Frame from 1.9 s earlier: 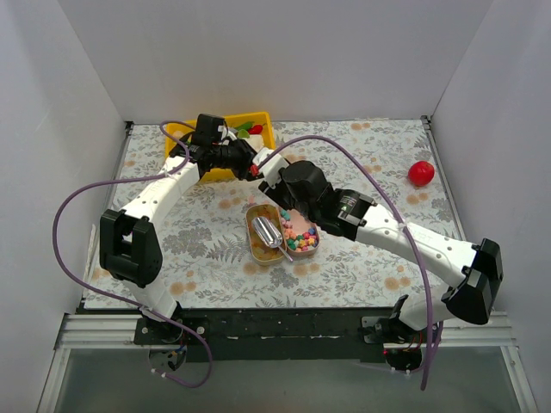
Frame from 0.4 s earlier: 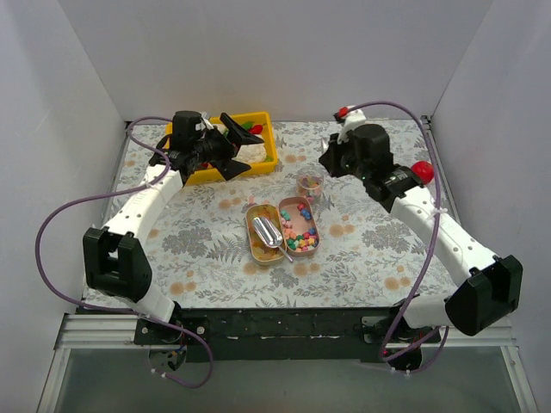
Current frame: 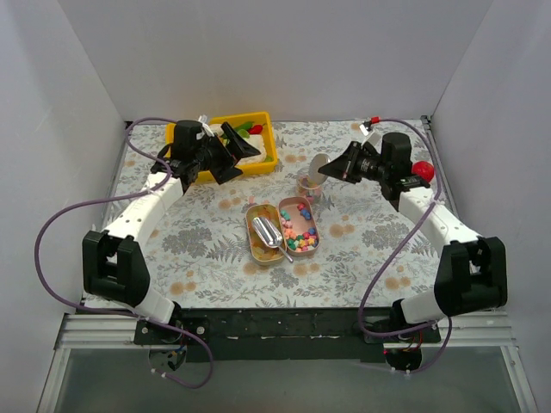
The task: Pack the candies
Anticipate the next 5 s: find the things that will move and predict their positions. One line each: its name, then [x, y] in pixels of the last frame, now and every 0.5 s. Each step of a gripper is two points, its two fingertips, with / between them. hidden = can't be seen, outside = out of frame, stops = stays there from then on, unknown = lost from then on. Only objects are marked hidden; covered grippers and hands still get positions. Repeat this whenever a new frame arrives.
round silver jar lid: [318, 168] [310, 176] [312, 174] [312, 174] [313, 175] [315, 173] [314, 177] [295, 180] [286, 185] stops
robot's left gripper: [242, 171]/[259, 152] [247, 184]/[265, 168] [254, 180]/[272, 166] [271, 181]/[290, 171] [285, 175]/[303, 167] [289, 175]/[303, 169] [289, 175]/[303, 169] [289, 175]/[303, 169] [278, 181]/[294, 175] [274, 177]/[299, 173] [274, 182]/[300, 179]
robot's right gripper: [320, 170]/[320, 170] [314, 177]/[314, 177] [317, 173]/[317, 173] [318, 177]/[320, 179] [318, 175]/[321, 179] [320, 173]/[325, 178] [318, 174]/[324, 180] [319, 164]/[326, 168] [324, 166]/[331, 169] [327, 164]/[336, 168] [330, 167]/[339, 171]

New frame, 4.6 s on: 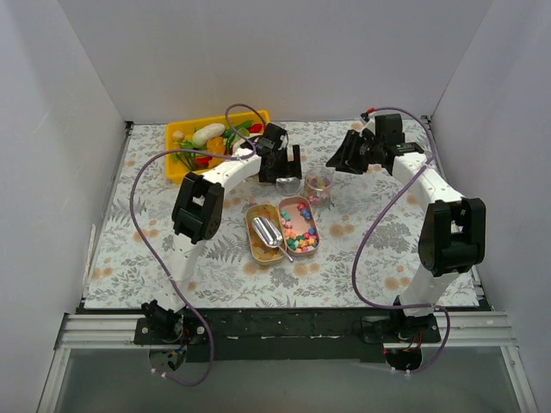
round silver jar lid: [288, 185] [288, 185] [288, 184] [281, 187] [280, 188] [281, 188] [280, 188] [279, 188] [281, 178] [292, 167] [317, 164]
robot's left gripper: [274, 181]/[300, 177] [274, 182]/[300, 180] [274, 186]/[296, 187] [261, 190]/[288, 191] [265, 186]/[293, 187] [267, 183]/[294, 185] [265, 189]/[292, 191] [267, 188]/[290, 190] [266, 183]/[289, 185] [276, 158]/[300, 159] [309, 163]/[334, 168]
robot's right gripper: [328, 163]/[336, 168] [330, 168]/[339, 172] [330, 171]/[338, 175] [331, 175]/[338, 179] [331, 175]/[338, 179] [331, 176]/[338, 179] [331, 176]/[338, 180] [330, 175]/[338, 180] [330, 175]/[338, 179] [340, 168]/[348, 173] [354, 162]/[362, 167]

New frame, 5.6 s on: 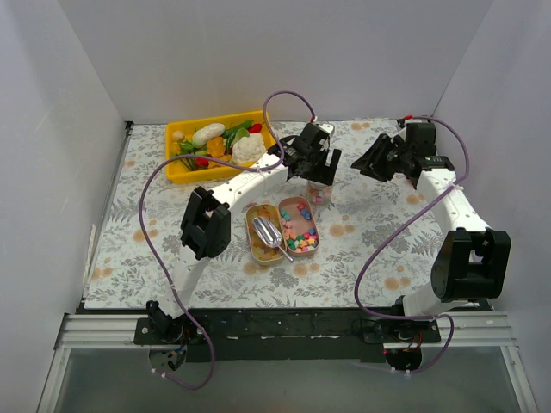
robot's left gripper: [307, 173]/[331, 180] [308, 173]/[331, 180] [307, 175]/[334, 183] [306, 176]/[334, 184] [307, 175]/[334, 183] [308, 174]/[336, 183] [309, 175]/[336, 183] [307, 175]/[335, 183] [299, 183]/[326, 191] [303, 186]/[327, 196] [302, 194]/[325, 205]
robot's right gripper: [353, 165]/[361, 170] [353, 165]/[361, 171] [352, 169]/[360, 175] [352, 169]/[359, 175] [345, 173]/[356, 182] [332, 162]/[342, 170] [326, 173]/[336, 178] [326, 173]/[334, 176] [327, 173]/[333, 176] [329, 180]/[335, 183] [332, 187]/[337, 191]

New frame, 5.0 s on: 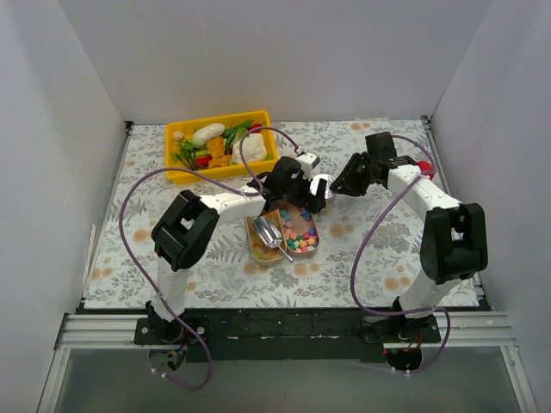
robot's left gripper: [302, 194]/[326, 205] [301, 194]/[325, 208] [299, 192]/[322, 209] [306, 196]/[328, 214] [307, 193]/[330, 210] [311, 190]/[332, 206] stops
robot's right gripper: [332, 187]/[337, 191] [331, 187]/[337, 192] [331, 188]/[336, 192] [329, 188]/[335, 193] [329, 192]/[334, 197] [329, 193]/[335, 199] [330, 192]/[339, 199] [334, 183]/[343, 187] [335, 185]/[341, 187] [336, 189]/[346, 190] [343, 187]/[348, 187]

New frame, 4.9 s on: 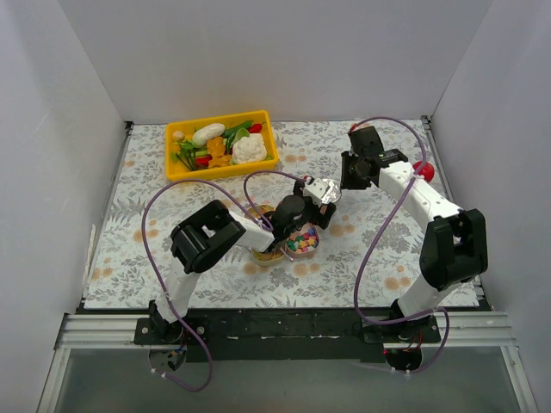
robot's right gripper: [343, 187]/[348, 187] [340, 188]/[346, 188] [335, 185]/[343, 185] [334, 188]/[339, 189] [339, 192]/[340, 192] [338, 210]/[339, 211] [330, 186]/[341, 187] [325, 190]/[337, 190] [320, 189]/[336, 188] [325, 188]/[336, 187] [335, 188]/[337, 188]

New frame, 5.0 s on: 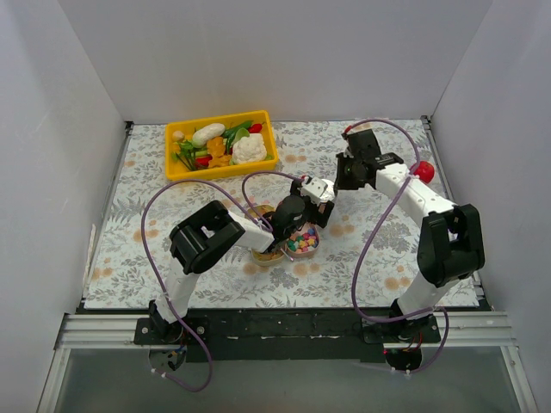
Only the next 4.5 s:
robot's right gripper: [335, 188]/[337, 188] [336, 192]/[336, 192] [329, 204]/[329, 204] [344, 190]/[348, 192] [336, 192]/[338, 193] [336, 190]/[336, 190] [335, 199]/[335, 199] [340, 176]/[345, 178] [331, 185]/[337, 187] [336, 187]/[336, 187]

